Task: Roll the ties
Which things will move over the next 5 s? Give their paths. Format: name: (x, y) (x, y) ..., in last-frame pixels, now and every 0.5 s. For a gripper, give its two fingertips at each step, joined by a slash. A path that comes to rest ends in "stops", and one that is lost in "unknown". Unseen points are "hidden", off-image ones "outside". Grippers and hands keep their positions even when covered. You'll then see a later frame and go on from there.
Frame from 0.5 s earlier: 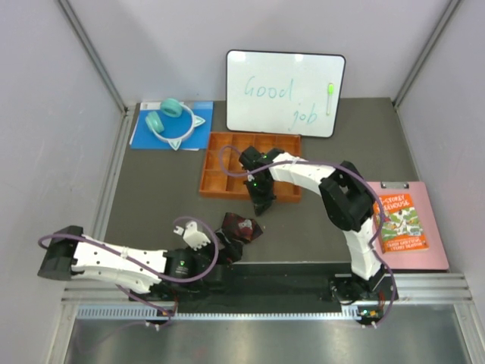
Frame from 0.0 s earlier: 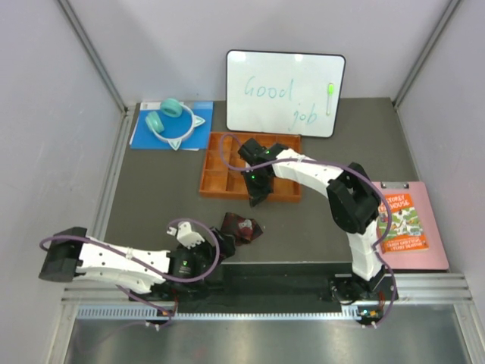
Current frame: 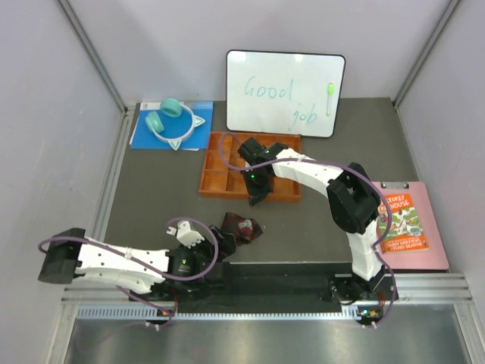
dark patterned rolled tie: (242, 229) (242, 229) (242, 229) (242, 229) (239, 230) (236, 231) (232, 231) (228, 231) (216, 218) (209, 196) hidden
robot's left gripper: (212, 246)/(232, 235) (220, 245)/(239, 229) (225, 248)/(244, 233) (222, 248)/(239, 231) (225, 242)/(239, 227) (223, 238)/(235, 225) (225, 234)/(227, 231) (221, 236)/(224, 232) (209, 230)/(214, 226) (197, 186)/(203, 183) (205, 150)/(210, 147)
robot's right gripper: (251, 204)/(251, 204) (247, 202)/(248, 202) (244, 204)/(244, 204) (243, 212)/(244, 212) (242, 220)/(243, 219) (238, 230)/(239, 230) (237, 232)/(238, 232) (249, 226)/(254, 225) (274, 221)/(278, 221) (278, 225)/(283, 225) (282, 233)/(288, 233)

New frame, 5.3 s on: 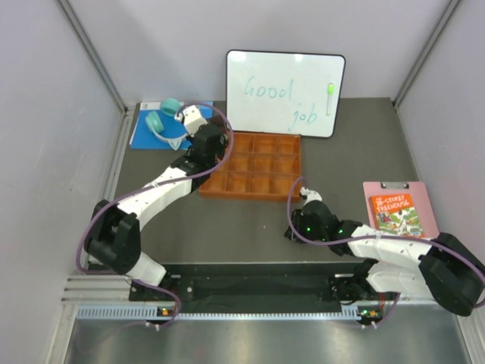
robot's left gripper: (209, 136)/(214, 134) (212, 133)/(217, 130) (215, 135)/(220, 132) (215, 135)/(219, 133) (211, 142)/(216, 139) (207, 146)/(219, 140) (201, 146)/(219, 137) (197, 141)/(219, 131) (177, 145)/(201, 133) (158, 171)/(185, 162) (154, 194)/(181, 187)
robot's right gripper: (286, 234)/(291, 234) (278, 231)/(282, 231) (273, 227)/(276, 227) (271, 226)/(274, 225) (270, 225)/(273, 225) (270, 224)/(272, 224) (270, 224)/(272, 224) (269, 224)/(272, 224) (269, 223)/(271, 223) (268, 223)/(271, 223) (267, 227)/(280, 225)

